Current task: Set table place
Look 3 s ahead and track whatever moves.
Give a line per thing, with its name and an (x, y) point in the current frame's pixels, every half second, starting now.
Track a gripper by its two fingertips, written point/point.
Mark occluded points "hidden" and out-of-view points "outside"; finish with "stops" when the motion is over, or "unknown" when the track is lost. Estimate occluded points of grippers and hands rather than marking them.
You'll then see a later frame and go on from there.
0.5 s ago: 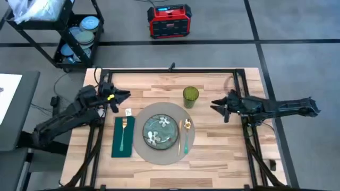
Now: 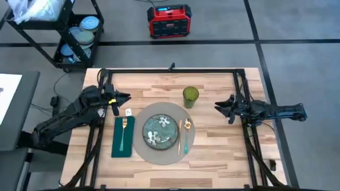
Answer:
left gripper: (130, 94)/(131, 98) (129, 100)/(130, 102) (127, 105)/(128, 107) (126, 108)/(127, 110) (125, 110)/(125, 112) stops

